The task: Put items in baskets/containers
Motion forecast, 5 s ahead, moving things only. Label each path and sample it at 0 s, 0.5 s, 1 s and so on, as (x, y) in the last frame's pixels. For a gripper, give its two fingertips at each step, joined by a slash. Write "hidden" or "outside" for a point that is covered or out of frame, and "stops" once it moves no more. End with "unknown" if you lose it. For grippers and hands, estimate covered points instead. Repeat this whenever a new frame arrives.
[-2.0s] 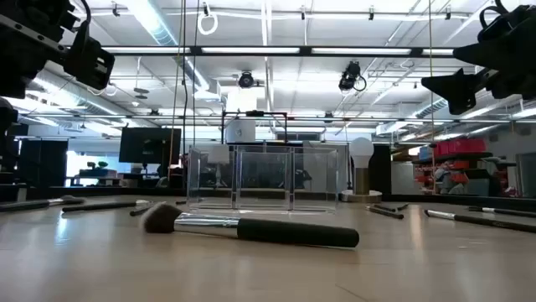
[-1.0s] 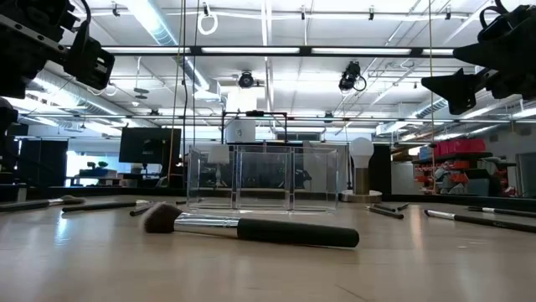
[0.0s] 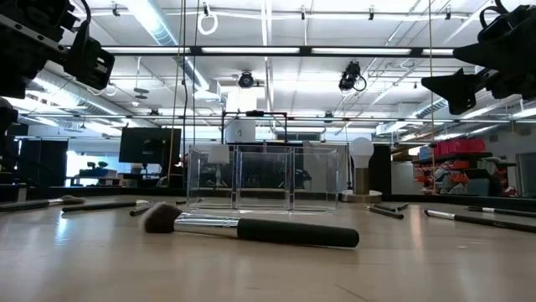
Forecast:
thin black makeup brush: (384, 211) (384, 211) (384, 211) (384, 211) (384, 211) (384, 211) (384, 211) (384, 211) (389, 212) (392, 211) (394, 190)
slim black and silver brush: (482, 221) (482, 221) (482, 221) (482, 221) (482, 221) (482, 221) (482, 221) (482, 221) (482, 221) (495, 222) (503, 222)
robot's right gripper: (454, 57)/(423, 84) (454, 57)/(423, 83) outside/(431, 43) (425, 21)/(403, 68) (380, 8)/(364, 64) (369, 97)/(371, 108) (390, 174)/(392, 174) (362, 198)/(376, 197) (370, 217)/(380, 214) (381, 223)/(381, 223) (383, 210)/(384, 210)

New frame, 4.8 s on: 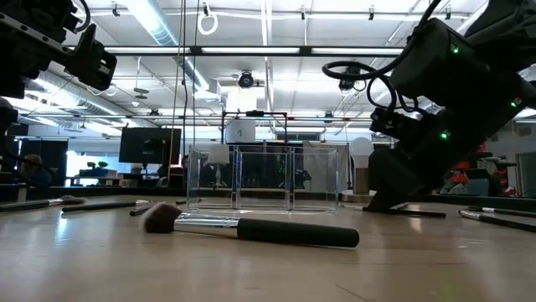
thin black makeup brush: (394, 211) (394, 158) (385, 108) (339, 68) (294, 27) (262, 2) (250, 2) (240, 7) (226, 32) (212, 117) (212, 152)
robot's left gripper: (93, 29)/outside (93, 29)/outside (132, 52)/(88, 8) (153, 85)/(139, 55) (145, 35)/(133, 24) (178, 11)/outside outside outside (235, 7)/(234, 5) (229, 81)/(228, 79) (230, 124)/(230, 123)
robot's right gripper: (382, 221)/(382, 220) (380, 180)/(380, 180) (350, 77)/(350, 77) (339, 39)/(339, 40) outside outside outside outside (275, 31)/(281, 39) (283, 30)/(290, 40) (283, 30)/(290, 40)

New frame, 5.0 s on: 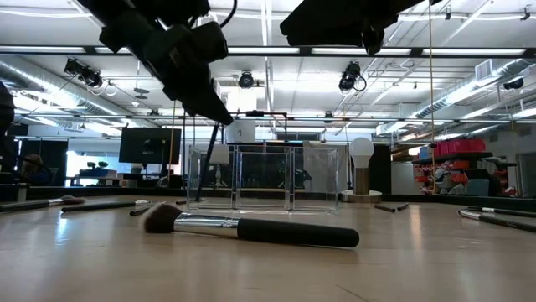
thin black makeup brush: (212, 152) (216, 158) (218, 163) (220, 168) stops
robot's left gripper: (230, 124)/(230, 123) (233, 131)/(233, 128) (239, 100)/(239, 94) (187, 59)/(181, 49) (159, 82)/(158, 72) (187, 102)/(189, 90) (196, 83)/(199, 66) (186, 72)/(183, 59) (244, 78)/(241, 74) outside outside
robot's right gripper: (283, 30)/(290, 40) (283, 30)/(290, 40) (284, 34)/(290, 42) (286, 62)/(290, 71) (290, 81)/(287, 98) (267, 197)/(261, 197) (306, 270)/(301, 258) (352, 231)/(349, 229) outside outside outside

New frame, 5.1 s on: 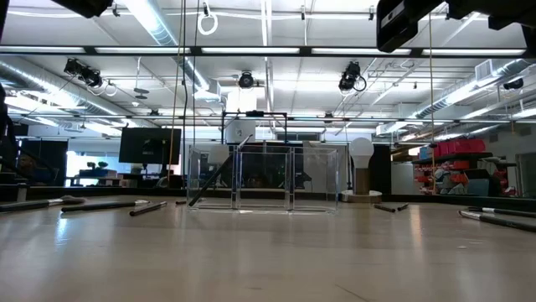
thin black makeup brush: (220, 170) (220, 170) (220, 170) (215, 170) (208, 169) stops
thick-handled makeup brush: hidden hidden hidden (259, 113) (246, 125) (241, 146) (247, 155) (255, 166) stops
clear three-compartment organizer: (263, 179) (263, 179) (263, 179) (257, 179) (248, 179) stops
robot's left gripper: outside outside (278, 60)/(281, 57) (260, 119)/(262, 116) (254, 112)/(255, 110) (252, 143)/(253, 142) (257, 153)/(259, 150) (269, 143)/(274, 141) (246, 71)/(247, 61) (88, 88)/(82, 81) (8, 161)/(14, 159)
robot's right gripper: outside outside (370, 93)/(360, 114) (368, 93)/(359, 109) (367, 90)/(359, 106) (367, 90)/(358, 106) (368, 92)/(359, 108) (368, 93)/(359, 108) (368, 94)/(359, 109) (365, 90)/(357, 106) (363, 90)/(355, 105)

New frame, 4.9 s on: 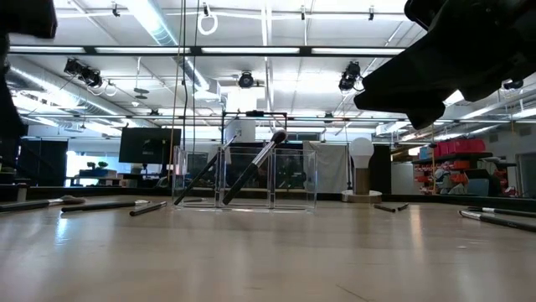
fluffy angled makeup brush: (39, 204) (39, 204) (43, 204) (44, 203) (60, 165) (120, 85) (172, 48) (203, 49) (248, 54) (296, 79) (303, 113)
robot's left gripper: (18, 141)/(19, 137) (17, 190)/(42, 187) (46, 207)/(62, 209) (40, 210)/(42, 210) (51, 178)/(53, 178) (126, 74)/(126, 72) (221, 44)/(221, 42) (231, 41)/(232, 39) (233, 44)/(236, 37) (231, 50)/(237, 31) (231, 51)/(237, 31)
robot's right gripper: (363, 90)/(355, 105) (363, 90)/(355, 105) (362, 87)/(354, 102) (361, 82)/(353, 98) (354, 76)/(348, 93) (333, 40)/(327, 63) (253, 36)/(263, 65) (249, 25)/(257, 44) (256, 36)/(256, 38) (321, 45)/(321, 45) (305, 96)/(305, 96)

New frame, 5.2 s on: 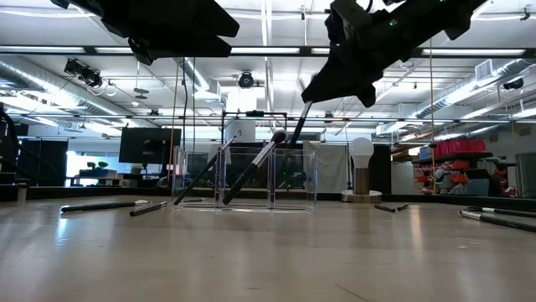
fluffy angled makeup brush: (301, 124) (296, 145) (298, 153) (301, 161) stops
small dark-tipped makeup brush: (506, 212) (506, 212) (506, 212) (506, 212) (506, 212) (506, 212) (506, 212) (501, 212) (494, 212) (449, 189) (429, 70)
robot's left gripper: (231, 51)/(237, 31) (230, 51)/(237, 32) (230, 52)/(236, 33) (229, 54)/(236, 35) (228, 57)/(234, 38) (227, 59)/(234, 40) (228, 60)/(235, 42) (228, 60)/(235, 42) (228, 60)/(235, 42) (228, 60)/(236, 42) (234, 55)/(241, 38)
robot's right gripper: (304, 98)/(304, 99) (299, 118)/(300, 119) (295, 127)/(301, 131) (302, 80)/(308, 86) (459, 114)/(457, 119) (503, 193)/(521, 190) (485, 207)/(505, 205) (482, 218)/(491, 217) (482, 216)/(483, 216) (432, 183)/(433, 183) (379, 17)/(379, 18)

